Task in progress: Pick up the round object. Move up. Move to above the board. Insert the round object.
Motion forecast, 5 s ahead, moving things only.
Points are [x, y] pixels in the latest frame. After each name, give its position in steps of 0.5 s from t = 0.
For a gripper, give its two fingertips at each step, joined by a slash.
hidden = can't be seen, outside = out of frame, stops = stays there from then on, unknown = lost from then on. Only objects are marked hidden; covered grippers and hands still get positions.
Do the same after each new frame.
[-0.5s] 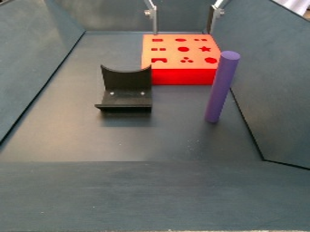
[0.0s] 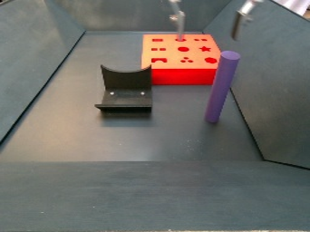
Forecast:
purple cylinder: [221, 86] [223, 86] [225, 86] [227, 86] [227, 68] [227, 50] [227, 32] [218, 13] [212, 2] hidden hidden
gripper: [184, 39]/[231, 39] [210, 66]/[253, 66] [218, 75]/[237, 74] [219, 74]/[238, 74] [217, 73]/[236, 73] [225, 51]/[246, 51] [221, 11]/[243, 13] outside outside outside outside

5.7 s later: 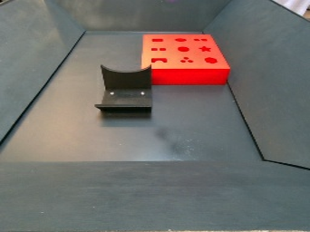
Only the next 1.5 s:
purple cylinder: [171, 0] [179, 5] [183, 14] [186, 22]
gripper: outside outside [174, 6]/[189, 6] [179, 10]/[193, 10]

